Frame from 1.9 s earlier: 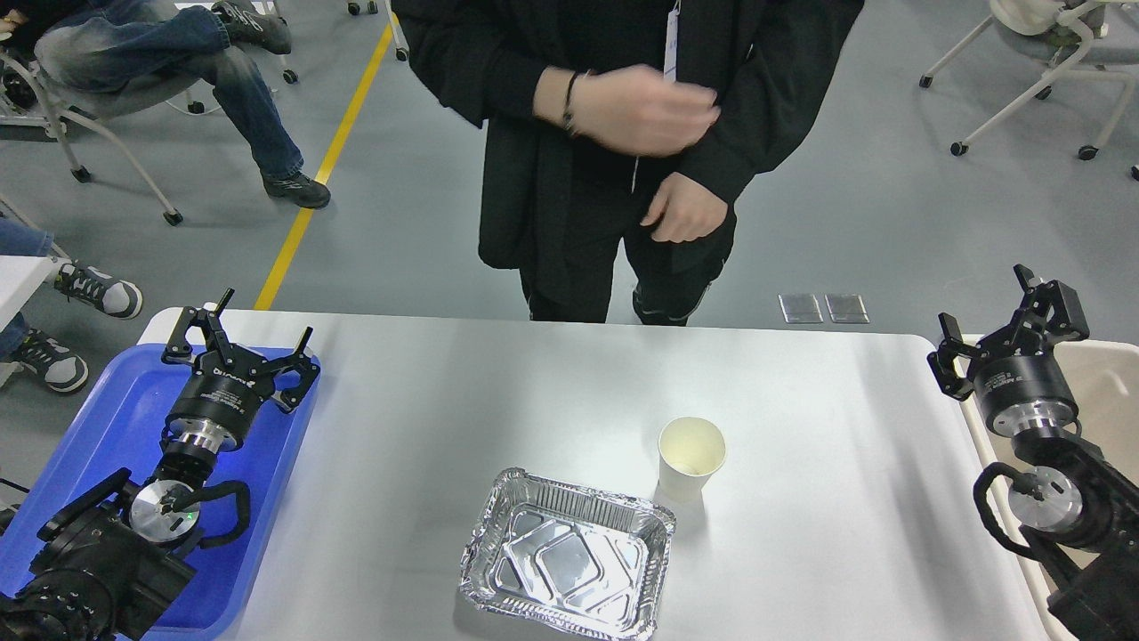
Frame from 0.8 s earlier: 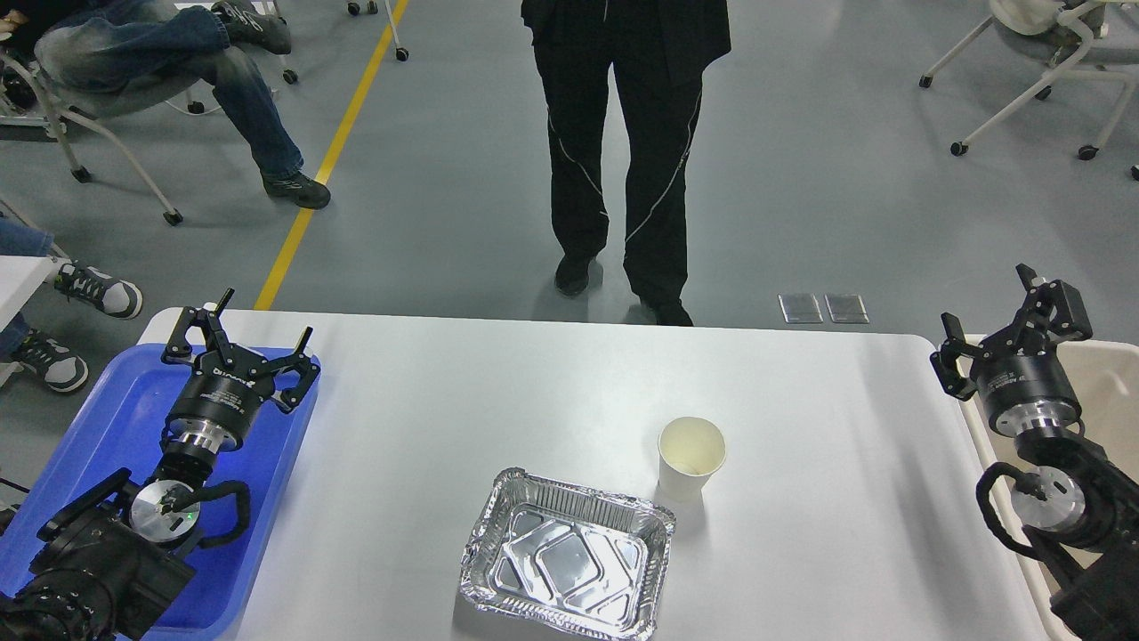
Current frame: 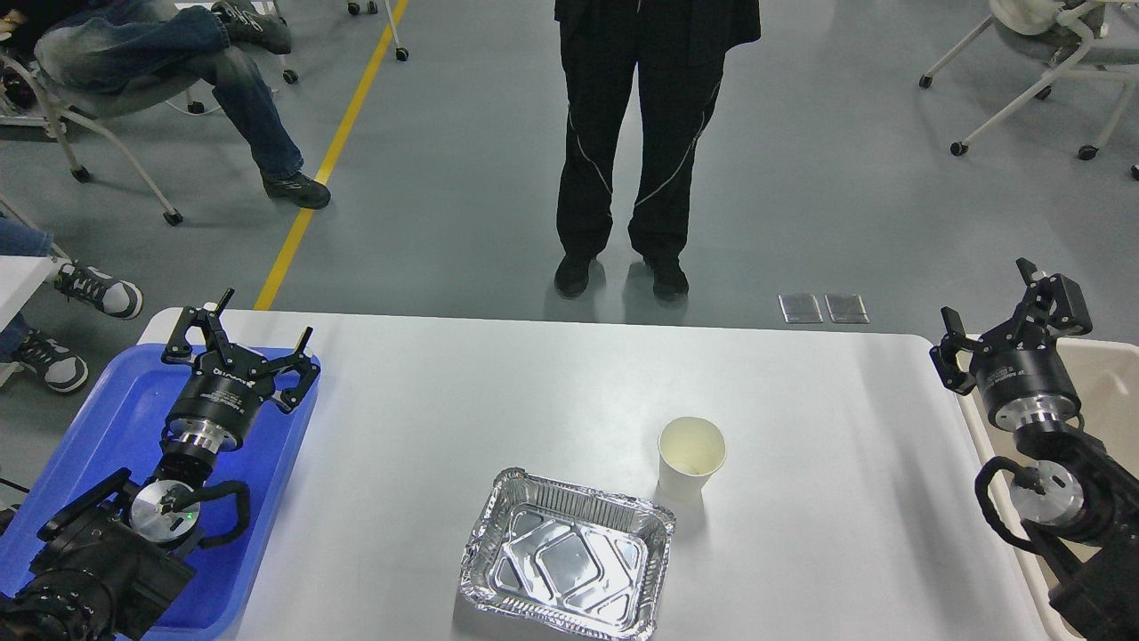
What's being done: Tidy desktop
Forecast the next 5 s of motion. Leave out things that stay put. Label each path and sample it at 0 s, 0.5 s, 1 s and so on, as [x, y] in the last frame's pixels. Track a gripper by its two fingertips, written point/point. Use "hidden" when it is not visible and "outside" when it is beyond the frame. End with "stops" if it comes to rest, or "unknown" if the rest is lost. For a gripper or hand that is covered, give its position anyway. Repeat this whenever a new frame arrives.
robot's right gripper: [1038, 263]/[966, 306] [1083, 229]/[1014, 281] [1010, 189]/[999, 251] [890, 190]/[930, 223] [752, 243]/[804, 245] [671, 341]/[722, 319] [671, 400]/[720, 377] [681, 428]/[730, 407] [684, 445]/[724, 428] [701, 435]/[701, 435] [699, 438]/[699, 438]

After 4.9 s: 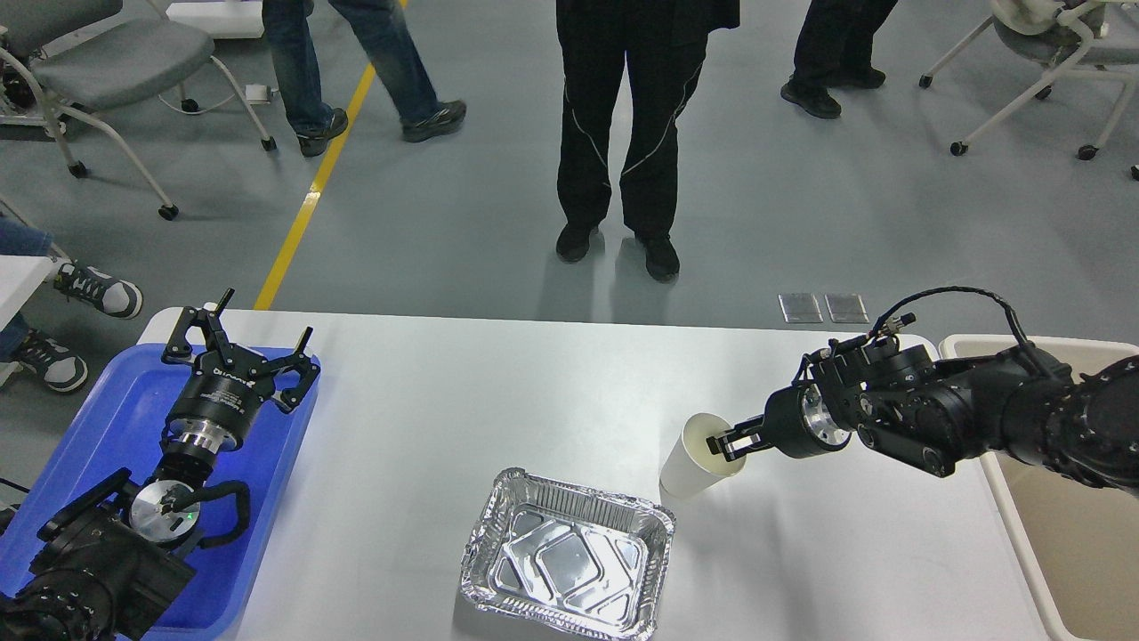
white paper cup: [701, 454] [711, 394] [747, 325] [875, 252] [1004, 179] hidden hidden hidden [1120, 487] hidden hidden
robot's right gripper: [699, 439]/[699, 439] [704, 399]/[704, 399] [734, 272]/[734, 272] [788, 166]/[788, 166] [1000, 128]/[1000, 128] outside outside outside outside [1125, 470]/outside [1135, 419]/outside

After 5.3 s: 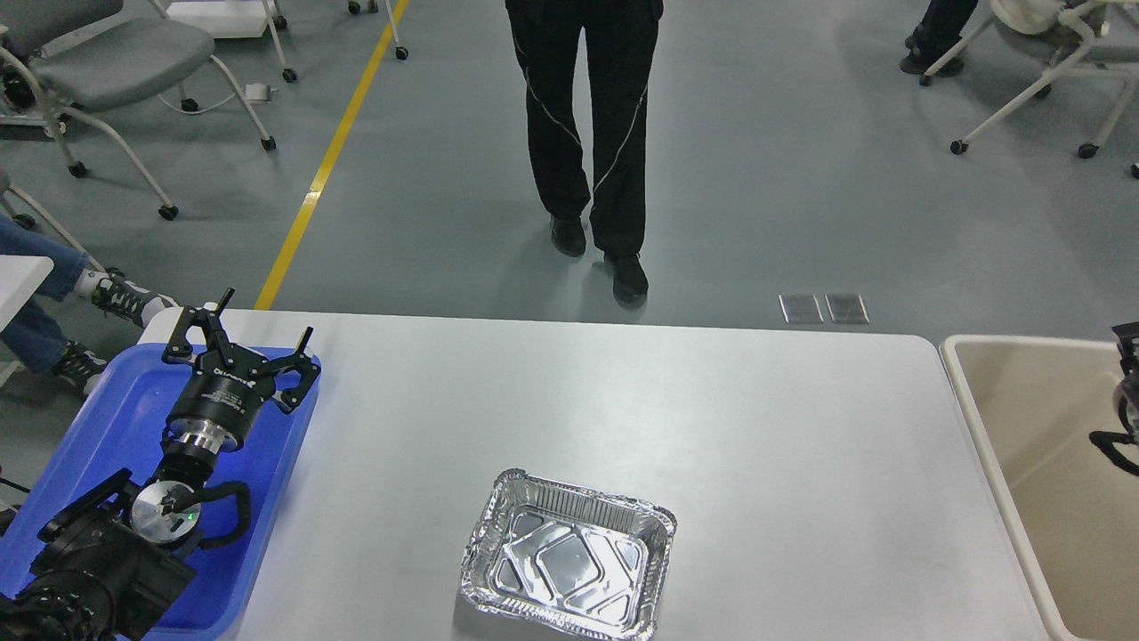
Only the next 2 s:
robot's right gripper: outside [1122, 194]/[1100, 269] [1125, 47]/[1054, 126] [1016, 164]/[950, 221] [953, 253]/[894, 300]

